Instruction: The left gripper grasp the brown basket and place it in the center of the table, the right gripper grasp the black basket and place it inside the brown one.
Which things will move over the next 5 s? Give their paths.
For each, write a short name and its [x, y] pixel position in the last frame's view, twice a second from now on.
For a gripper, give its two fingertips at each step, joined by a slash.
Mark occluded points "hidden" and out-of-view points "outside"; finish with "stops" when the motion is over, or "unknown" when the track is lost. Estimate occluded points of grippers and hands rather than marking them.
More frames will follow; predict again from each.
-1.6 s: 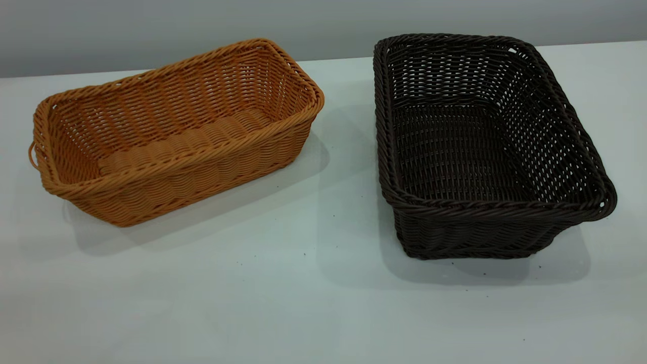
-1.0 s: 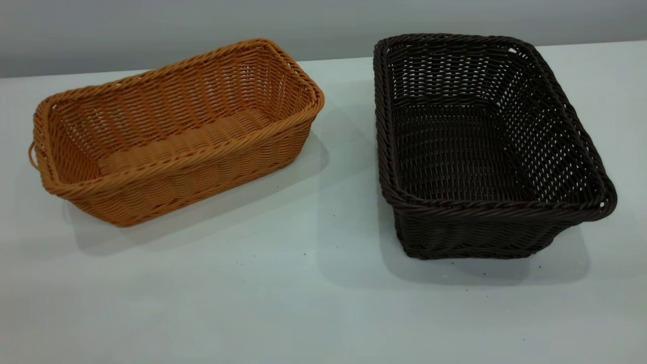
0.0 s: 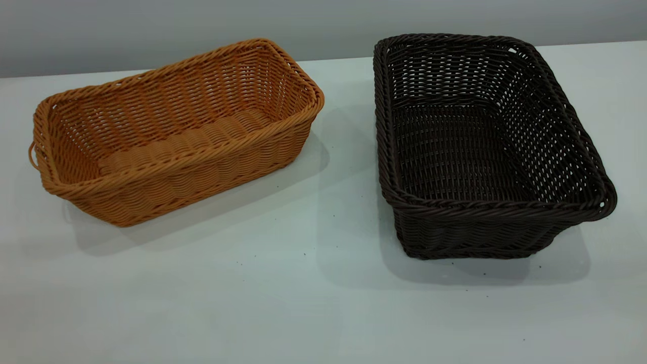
robot's left gripper: outside outside outside outside outside outside/[19, 68] [65, 92]/[91, 120] [85, 111]/[107, 142] [86, 109]/[109, 139] [98, 107]/[120, 139] [96, 106]/[118, 138]
robot's right gripper: outside outside outside outside outside outside outside [528, 116]/[542, 153] [494, 191]/[508, 224] [498, 184]/[512, 216] [492, 206]/[506, 236]

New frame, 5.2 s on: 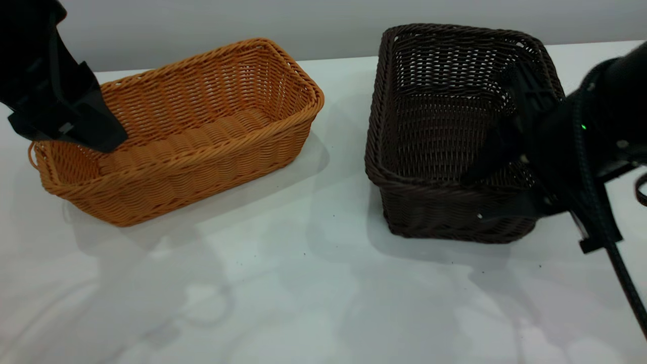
brown wicker basket: [179, 132] [179, 132] [179, 132] [179, 132] [179, 132] [179, 132] [179, 132] [179, 132] [183, 137] [217, 155] [258, 176]
black wicker basket: [469, 132] [465, 133] [465, 133] [464, 132] [462, 129] [460, 127] [458, 125] [468, 118] [515, 79] [534, 49] [544, 19]
robot's left gripper: [95, 108]/[117, 140] [95, 109]/[116, 142] [96, 109]/[117, 141] [100, 108]/[122, 138] [95, 115]/[117, 146] [88, 110]/[106, 141] [138, 144]/[155, 172] [184, 149]/[200, 174] [196, 185]/[199, 191] [206, 209]/[208, 216] [259, 251]/[260, 259]
robot's right gripper: [474, 190]/[487, 219] [467, 190]/[481, 218] [466, 181]/[492, 225] [471, 171]/[489, 218] [441, 181]/[458, 223] [446, 190]/[456, 215] [441, 189]/[453, 214] [456, 174]/[469, 198] [499, 129]/[510, 154] [520, 93]/[531, 119] [560, 73]/[569, 100]

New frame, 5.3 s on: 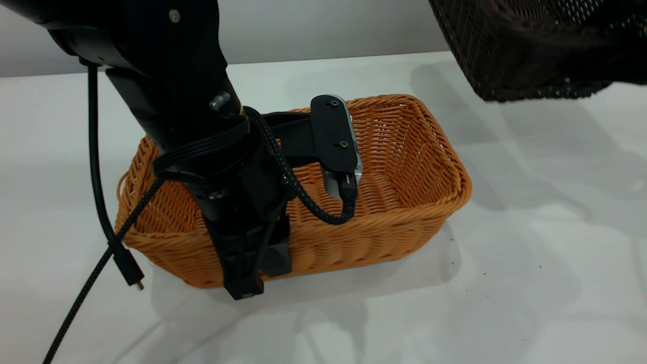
black wicker basket: [543, 2] [536, 0] [507, 0] [478, 0] [401, 19] [306, 48] [262, 68] [256, 89] [265, 124] [270, 138] [268, 142]
robot's left gripper: [281, 268]/[281, 276] [274, 269]/[275, 293] [283, 194]/[295, 251] outside outside stops
robot's right gripper: [556, 55]/[566, 82] [553, 51]/[563, 78] [552, 39]/[563, 66] outside/[568, 15] outside/[523, 15] [453, 56]/[475, 64] [411, 79]/[432, 83] [402, 90]/[422, 93] [404, 123]/[423, 124] [406, 123]/[425, 124] [400, 124]/[418, 126]

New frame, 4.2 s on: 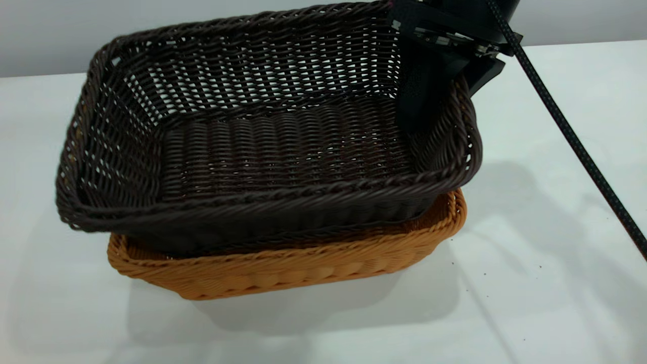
black wicker basket: [271, 135] [269, 139] [267, 143] [265, 147] [266, 164] stops
robot's right gripper: [406, 123]/[425, 124] [402, 122]/[421, 123] [398, 134]/[416, 136] [400, 137]/[418, 139] [384, 134]/[426, 139] [384, 124]/[427, 128] [391, 81]/[436, 82] [418, 56]/[461, 55] outside outside outside

